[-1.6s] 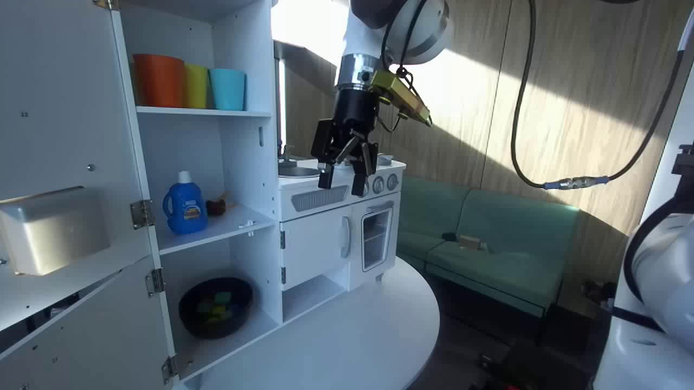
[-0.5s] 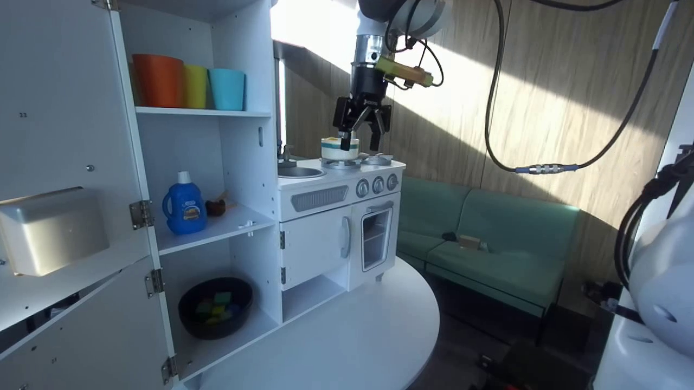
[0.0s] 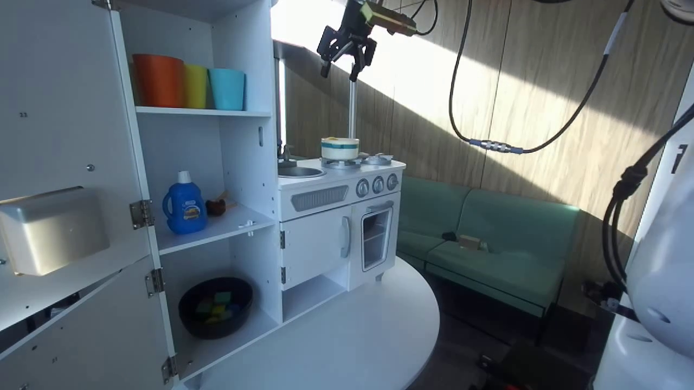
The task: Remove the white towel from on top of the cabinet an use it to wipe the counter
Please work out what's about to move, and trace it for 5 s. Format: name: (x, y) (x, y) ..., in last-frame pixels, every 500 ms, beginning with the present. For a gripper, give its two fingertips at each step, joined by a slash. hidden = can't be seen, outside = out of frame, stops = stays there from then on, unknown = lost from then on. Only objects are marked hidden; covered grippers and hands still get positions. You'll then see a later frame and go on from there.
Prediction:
white towel: hidden hidden hidden hidden hidden hidden hidden hidden hidden (320, 9) (319, 35)
gripper: (352, 79)/(326, 76) (331, 45)/(304, 38) outside outside outside outside outside outside outside outside (323, 20)/(318, 19)

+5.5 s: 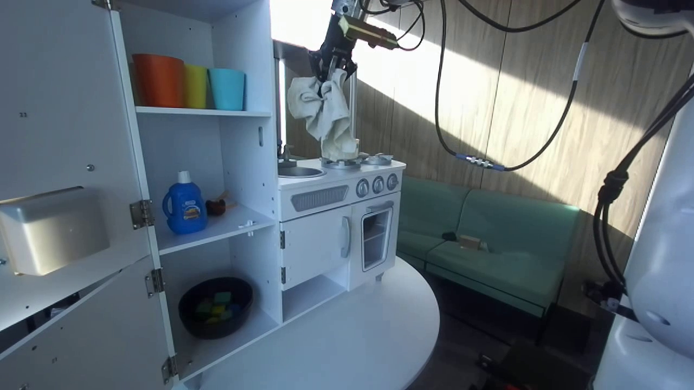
white towel: (324, 112) (323, 144) (315, 158) (313, 167) (310, 170) stops
gripper: (327, 96)/(322, 95) (330, 129)/(326, 128) (312, 152)/(308, 151) (310, 171)/(306, 170) (302, 182)/(298, 182) (303, 188)/(299, 188) (307, 186)/(303, 187) (299, 191)/(295, 191) (310, 188)/(306, 189) (298, 191)/(294, 191) (297, 192)/(292, 192)

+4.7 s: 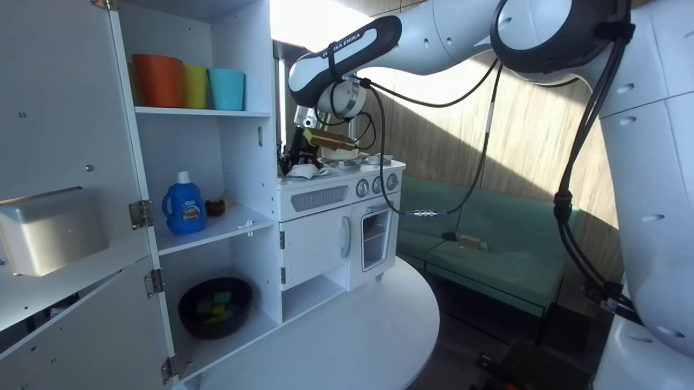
white towel: (305, 170) (309, 168) (314, 167) (320, 159) (327, 135) (327, 87) (315, 42) (291, 13) hidden hidden hidden
gripper: (297, 192)/(293, 192) (301, 191)/(297, 191) (311, 185)/(306, 186) (321, 163)/(316, 164) (338, 118)/(333, 119) (344, 62)/(339, 62) (330, 9)/(325, 7) outside outside outside outside

